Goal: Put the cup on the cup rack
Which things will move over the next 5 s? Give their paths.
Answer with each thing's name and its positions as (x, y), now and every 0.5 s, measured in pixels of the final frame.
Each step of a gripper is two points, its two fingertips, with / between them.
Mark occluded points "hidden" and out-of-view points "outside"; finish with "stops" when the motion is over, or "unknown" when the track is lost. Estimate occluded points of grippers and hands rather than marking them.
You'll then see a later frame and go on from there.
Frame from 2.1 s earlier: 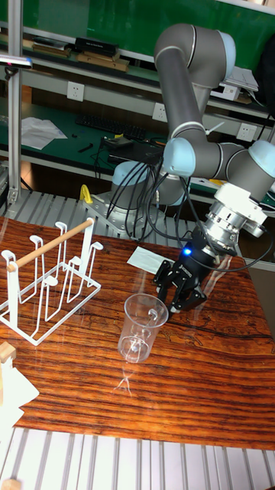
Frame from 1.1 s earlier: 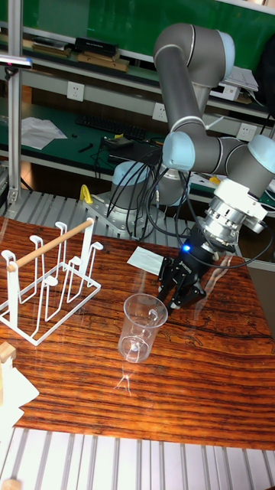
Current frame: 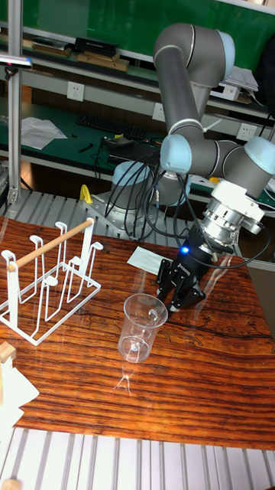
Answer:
clear plastic cup with handle: (142, 327) (141, 326) (139, 324) (141, 327) (147, 334) (153, 341) (159, 344) (165, 346) (163, 345) (159, 342) (155, 340)
black two-finger gripper: (156, 307)/(167, 317) (157, 311)/(165, 318) (158, 315)/(164, 320) (162, 319)/(166, 322) (169, 325)/(173, 328) (176, 330)/(180, 333) (183, 331)/(187, 334) (190, 332)/(195, 335) (189, 331)/(193, 334) (186, 329)/(189, 333) (182, 328)/(184, 331)

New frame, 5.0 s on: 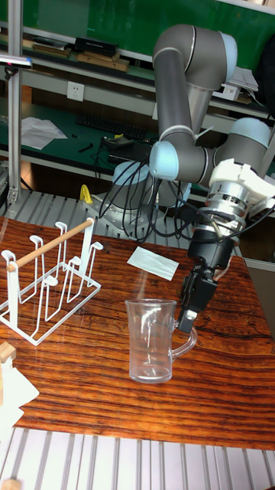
clear plastic cup with handle: (155, 340) (156, 335) (156, 329) (157, 324) (162, 321) (166, 321) (168, 323) (168, 323) (163, 319) (156, 313) (152, 307)
black two-finger gripper: (182, 328)/(184, 331) (182, 324)/(183, 328) (181, 321)/(182, 324) (181, 318)/(180, 321) (185, 316)/(184, 319) (188, 315)/(187, 318) (192, 316)/(191, 319) (191, 316)/(189, 319) (185, 313)/(183, 316) (177, 309)/(174, 311) (172, 305)/(169, 307)

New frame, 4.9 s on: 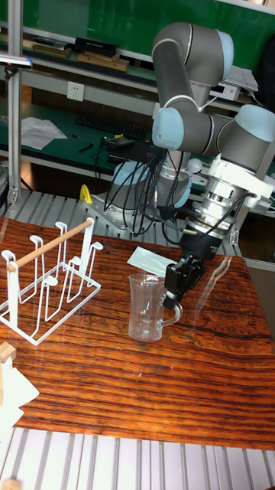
clear plastic cup with handle: (150, 308) (157, 305) (164, 301) (169, 299) (162, 294) (155, 290) (150, 284) (147, 278) (144, 272) (145, 273) (146, 275)
black two-finger gripper: (171, 305)/(168, 307) (176, 303)/(173, 305) (181, 301)/(178, 303) (185, 299)/(182, 301) (179, 296)/(175, 298) (172, 293)/(169, 295) (167, 289)/(164, 291) (163, 285)/(160, 287) (158, 281)/(156, 283) (160, 283)/(158, 285) (162, 285)/(159, 288)

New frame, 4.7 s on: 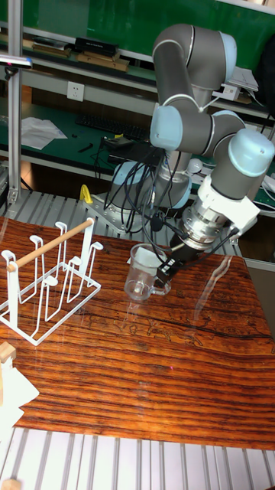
clear plastic cup with handle: (146, 273) (146, 276) (146, 276) (146, 277) (150, 281) (154, 287) (155, 291) (154, 293) (154, 295) (154, 296) (155, 298)
black two-finger gripper: (161, 284)/(159, 286) (162, 286)/(160, 288) (162, 287)/(160, 289) (163, 287)/(160, 289) (167, 292)/(165, 294) (171, 298)/(169, 300) (172, 301)/(170, 304) (172, 303)/(170, 306) (173, 304)/(171, 307) (174, 304)/(172, 308) (175, 305)/(173, 309)

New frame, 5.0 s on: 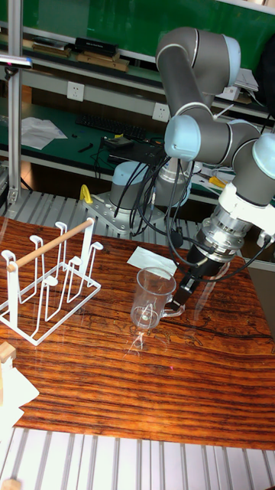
black two-finger gripper: (175, 305)/(173, 309) (176, 293)/(174, 297) (177, 281)/(175, 285) (169, 274)/(168, 277) (159, 267)/(159, 271) (149, 261)/(150, 264) (149, 261)/(149, 264) (151, 263)/(152, 266) (154, 265)/(155, 268) (171, 273)/(170, 276) (192, 284)/(189, 286)

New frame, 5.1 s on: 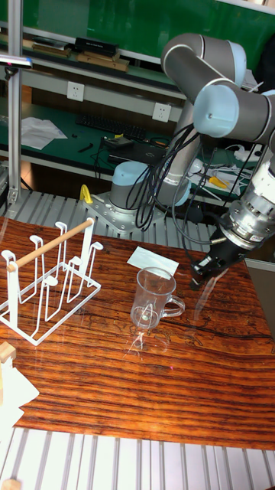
black two-finger gripper: (196, 286)/(192, 289) (200, 289)/(196, 291) (204, 292)/(200, 293) (202, 292)/(197, 293) (202, 294)/(198, 295) (201, 294)/(197, 295) (197, 292)/(194, 294) (196, 291)/(193, 293) (195, 290)/(193, 292) (193, 289)/(192, 292) (189, 290)/(189, 293)

